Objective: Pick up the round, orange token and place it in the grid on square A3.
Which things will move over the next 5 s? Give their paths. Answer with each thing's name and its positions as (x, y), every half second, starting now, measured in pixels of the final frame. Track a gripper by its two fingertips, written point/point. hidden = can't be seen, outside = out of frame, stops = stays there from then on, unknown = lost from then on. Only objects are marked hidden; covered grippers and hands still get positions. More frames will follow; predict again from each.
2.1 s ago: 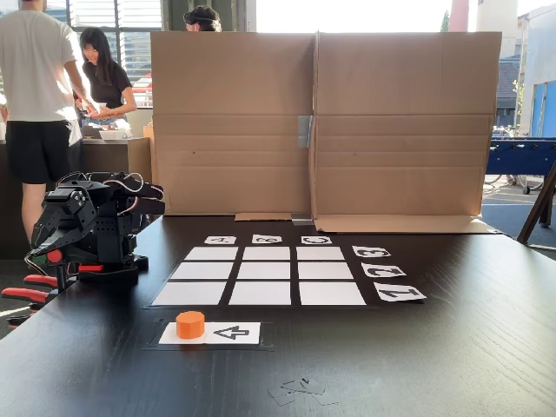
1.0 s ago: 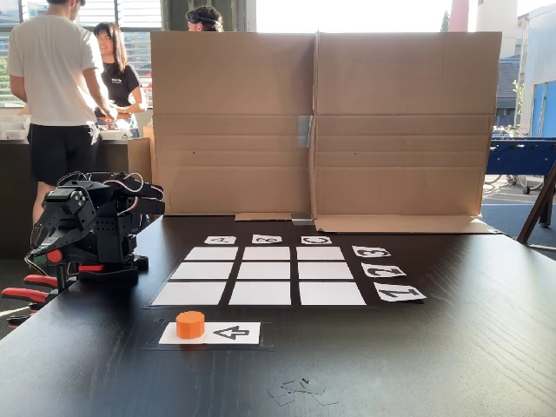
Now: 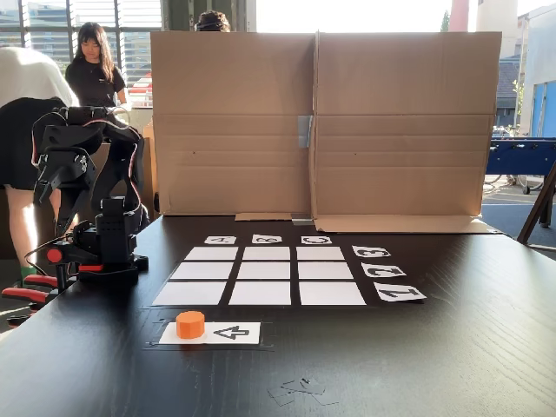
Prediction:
round orange token: (190, 325) (190, 325) (190, 325) (190, 325) (190, 325) (190, 325) (190, 325) (190, 325) (189, 326) (185, 297) (194, 223)
black robot gripper: (59, 235)/(37, 203) (77, 236)/(80, 171) (109, 253)/(138, 193) (140, 277)/(188, 236) (156, 294)/(216, 262) (161, 306)/(228, 276) (166, 318)/(241, 291) (170, 325)/(233, 306) (173, 329)/(210, 322) (170, 300)/(202, 294) (179, 225)/(209, 215)

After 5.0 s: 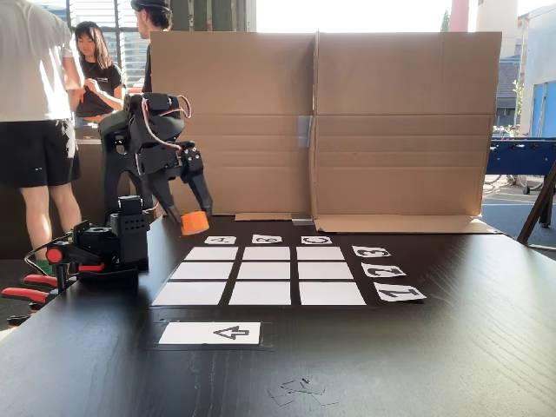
round orange token: (194, 223) (243, 188) (230, 202) (216, 231) (216, 239) (215, 248) stops
black robot gripper: (179, 225)/(209, 215) (237, 191)/(248, 178) (228, 205)/(234, 195) (215, 235)/(219, 226) (212, 245)/(223, 225) (208, 256)/(227, 223) (236, 224)/(256, 175) (217, 129)/(224, 72) (104, 114)/(108, 80) (32, 191)/(34, 180) (33, 226)/(33, 216)

